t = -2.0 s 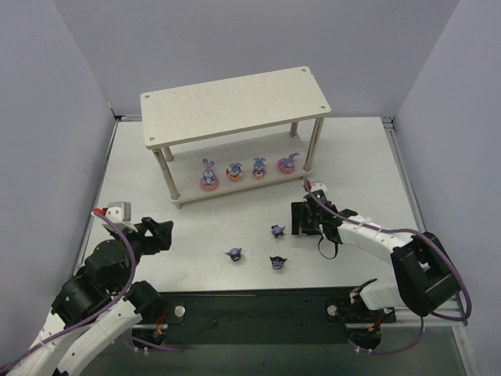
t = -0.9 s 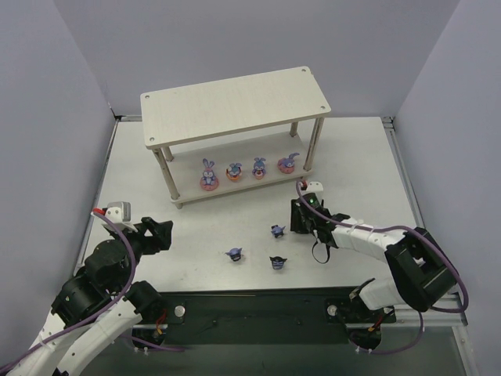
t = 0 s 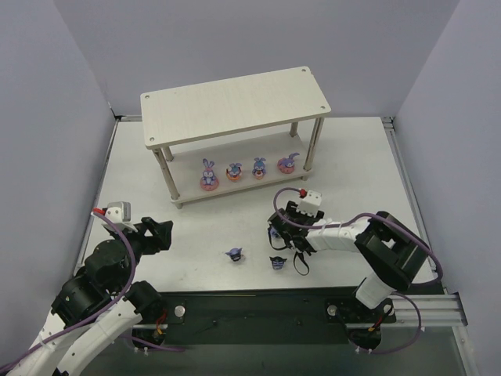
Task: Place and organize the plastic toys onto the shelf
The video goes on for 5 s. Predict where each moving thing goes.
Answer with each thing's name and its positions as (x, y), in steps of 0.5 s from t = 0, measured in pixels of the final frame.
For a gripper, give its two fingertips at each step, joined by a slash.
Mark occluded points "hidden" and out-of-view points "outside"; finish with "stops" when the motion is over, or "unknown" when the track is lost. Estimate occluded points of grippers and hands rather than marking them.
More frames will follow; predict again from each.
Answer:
robot's right gripper: (293, 221)/(307, 225) (297, 224)/(307, 228) (296, 220)/(305, 224) (297, 220)/(306, 223) (291, 179)/(301, 179) (297, 142)/(308, 141) (289, 118)/(300, 116) (291, 115)/(301, 113) (293, 108)/(303, 106) (294, 108)/(305, 106) (289, 109)/(309, 104)

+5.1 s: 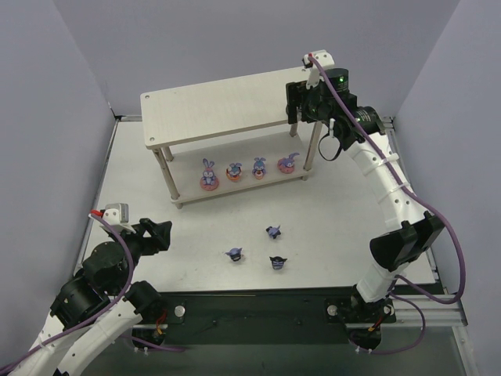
robot's right gripper: (288, 109)/(310, 104) (292, 117)/(317, 110) (296, 183)/(319, 175) (242, 248)/(265, 232) (221, 261)/(244, 249) (228, 255)/(243, 251) (232, 253)/(242, 251) (235, 214)/(246, 210) (246, 147)/(257, 142) (252, 127)/(263, 121) (254, 123)/(264, 117)

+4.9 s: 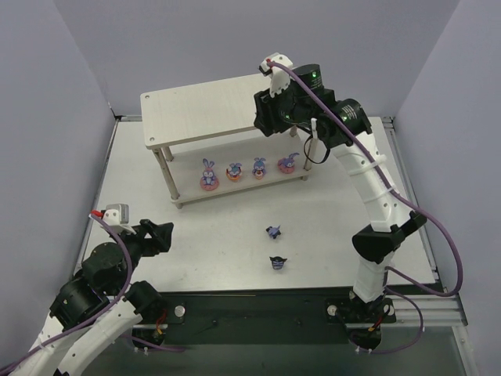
robot's right gripper: (255, 123)/(265, 117) (256, 118)/(265, 112) (257, 114)/(266, 108) (257, 113)/(267, 107) (256, 113)/(267, 106) (254, 113)/(269, 105) (249, 114)/(270, 101) (253, 115)/(276, 100) (278, 202)/(300, 192) (266, 256)/(291, 249) (268, 262)/(292, 263)

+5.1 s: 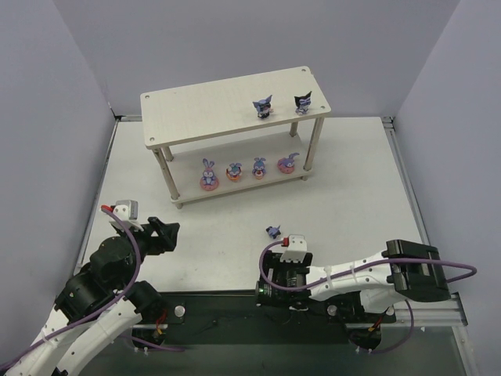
robot's right gripper: (268, 263)/(292, 265) (268, 262)/(287, 264) (272, 259)/(283, 260) (268, 257)/(281, 257) (249, 225)/(262, 223) (229, 171)/(244, 165) (211, 136)/(226, 130) (212, 125)/(226, 120) (217, 118)/(231, 114) stops

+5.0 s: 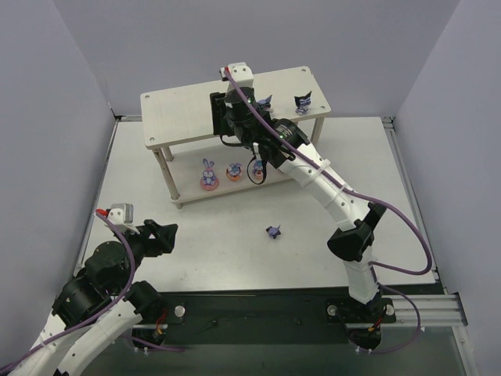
robot's left gripper: (154, 226)/(177, 224) (154, 226)/(177, 225) (154, 226)/(176, 225) (153, 226)/(176, 225) (154, 226)/(176, 225) (154, 226)/(177, 225) (186, 229)/(207, 230) (189, 226)/(210, 228) (184, 227)/(205, 228) stops
robot's right gripper: (216, 117)/(230, 114) (216, 116)/(232, 113) (214, 117)/(233, 113) (211, 118)/(236, 112) (209, 131)/(235, 121) (239, 159)/(264, 150) (276, 221)/(299, 213) (265, 242)/(286, 233) (258, 240)/(277, 232) (241, 248)/(260, 241) (240, 250)/(260, 244)

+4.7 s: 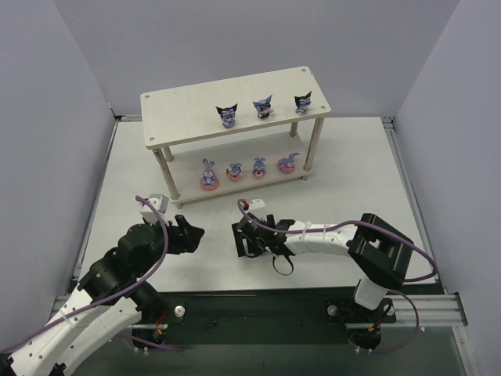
small purple figurine: hidden hidden hidden hidden (244, 244) (244, 244) hidden hidden hidden (226, 217) (208, 194)
robot's left gripper: (183, 229)/(204, 230) (182, 231)/(202, 231) (180, 233)/(200, 233) (203, 245)/(221, 245) (225, 254)/(244, 259) (230, 247)/(249, 255) (236, 244)/(254, 250) (236, 243)/(248, 246) (235, 243)/(246, 246) (228, 230)/(240, 232) (195, 192)/(209, 191)
robot's right gripper: (241, 249)/(261, 243) (237, 255)/(255, 248) (230, 260)/(249, 253) (263, 249)/(284, 247) (277, 249)/(299, 248) (281, 250)/(303, 250) (282, 248)/(304, 249) (282, 248)/(304, 249) (284, 249)/(306, 250) (287, 249)/(309, 251) (290, 251)/(311, 252)

